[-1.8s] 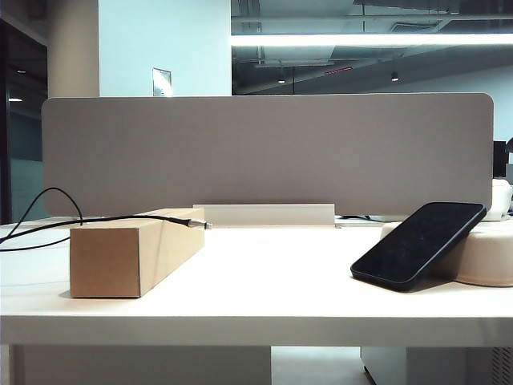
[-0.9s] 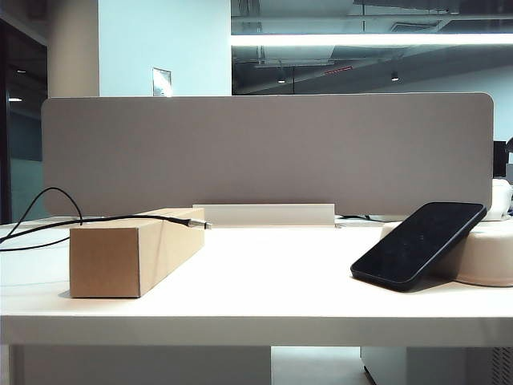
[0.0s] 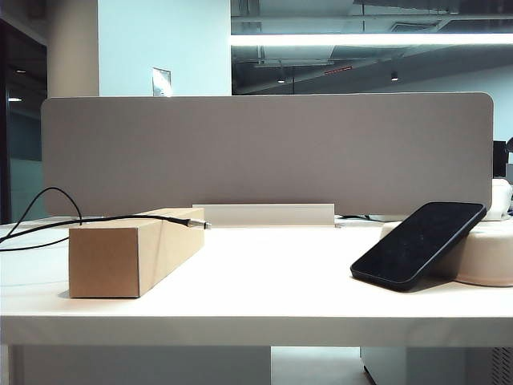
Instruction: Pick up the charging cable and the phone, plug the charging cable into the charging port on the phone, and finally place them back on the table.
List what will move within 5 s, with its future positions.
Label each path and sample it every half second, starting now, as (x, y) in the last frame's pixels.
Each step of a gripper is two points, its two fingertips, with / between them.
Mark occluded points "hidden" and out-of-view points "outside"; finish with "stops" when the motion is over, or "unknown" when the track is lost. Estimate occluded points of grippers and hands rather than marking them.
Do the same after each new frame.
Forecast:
black smartphone: (419, 245) (419, 245) (419, 245) (419, 245) (419, 245) (419, 245) (419, 245) (409, 233) (400, 174) (407, 132) (422, 85)
robot's left gripper: outside outside outside outside (6, 95)/(16, 90) (28, 62)/(49, 50) (28, 46)/(48, 34) (28, 48)/(47, 35) (101, 83)/(119, 73) (159, 128)/(174, 128) (192, 161)/(198, 171)
robot's right gripper: outside outside (511, 150)/outside (459, 202)/(511, 242) (450, 220)/(500, 261) (423, 240)/(470, 281) (404, 251)/(440, 284) (414, 252)/(419, 256) (394, 211)/(397, 214) (404, 146)/(406, 149) (419, 103)/(422, 106)

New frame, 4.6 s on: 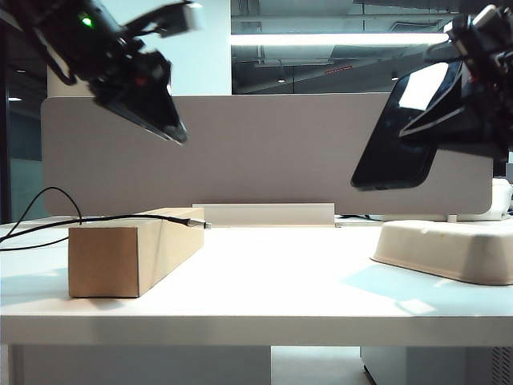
black smartphone: (410, 127) (425, 73) (431, 66) stops
black charging cable: (100, 220) (100, 220) (100, 220) (100, 220) (100, 219) (97, 210) (100, 217) (100, 219) (100, 219) (102, 219) (108, 211)
robot's left gripper: (169, 135)/(181, 138) (190, 174)/(194, 186) (183, 202)/(184, 220) (193, 217)/(193, 232) (191, 217)/(191, 232) (199, 236)/(199, 247) (186, 219)/(185, 238) (196, 215)/(195, 230) (196, 219)/(196, 231) (196, 228)/(196, 233) (217, 206)/(217, 208)
robot's right gripper: (408, 143)/(410, 146) (424, 94)/(426, 97) (434, 79)/(437, 82) stops

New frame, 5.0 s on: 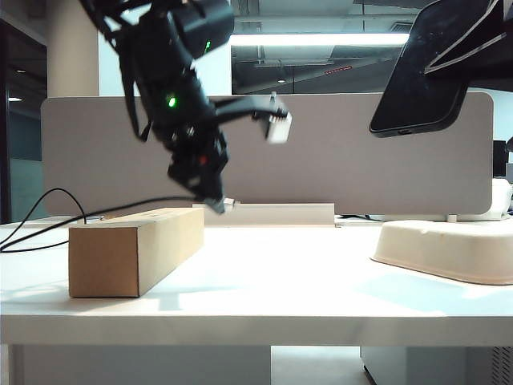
black smartphone: (433, 64) (433, 52) (412, 15) hidden hidden hidden hidden hidden hidden hidden hidden
black charging cable: (108, 211) (100, 156) (92, 106) (71, 83) (59, 83) (72, 93) (87, 99) (82, 95) (75, 90) (90, 101) (92, 102)
robot's left gripper: (217, 206)/(217, 208) (237, 118)/(237, 118) (245, 30)/(246, 28) outside outside outside outside outside outside outside outside
robot's right gripper: (434, 81)/(437, 84) (435, 70)/(437, 73) (431, 15)/(433, 19) outside outside outside outside outside outside stops

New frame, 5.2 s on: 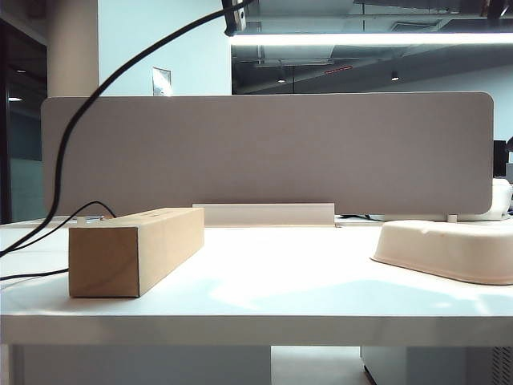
black smartphone: hidden hidden hidden (422, 123) (424, 219) (426, 237) (429, 241) stops
black charging cable: (91, 100) (98, 100) (138, 141) (184, 229) (184, 252) (183, 244) (184, 253) stops
robot's left gripper: outside outside (286, 49)/outside (199, 82)/(216, 32) (204, 80)/(220, 29) (203, 80)/(220, 29) (203, 80)/(220, 29) (204, 79)/(221, 29) (164, 71)/(174, 55) (95, 29)/(95, 28) (37, 54)/(38, 54)
robot's right gripper: outside outside outside/(397, 1) (431, 143)/(434, 146) (426, 237)/(429, 240) (424, 241)/(439, 256) (424, 239)/(465, 279) (446, 233)/(494, 270) (478, 143)/(508, 163) outside outside

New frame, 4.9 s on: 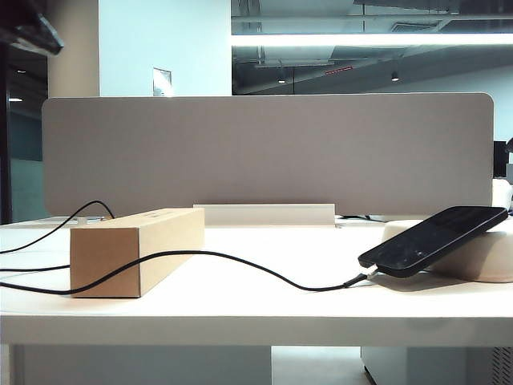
robot's left gripper: (49, 49)/(50, 49) (11, 67)/(11, 67) (4, 161)/(5, 160) outside outside outside outside outside stops

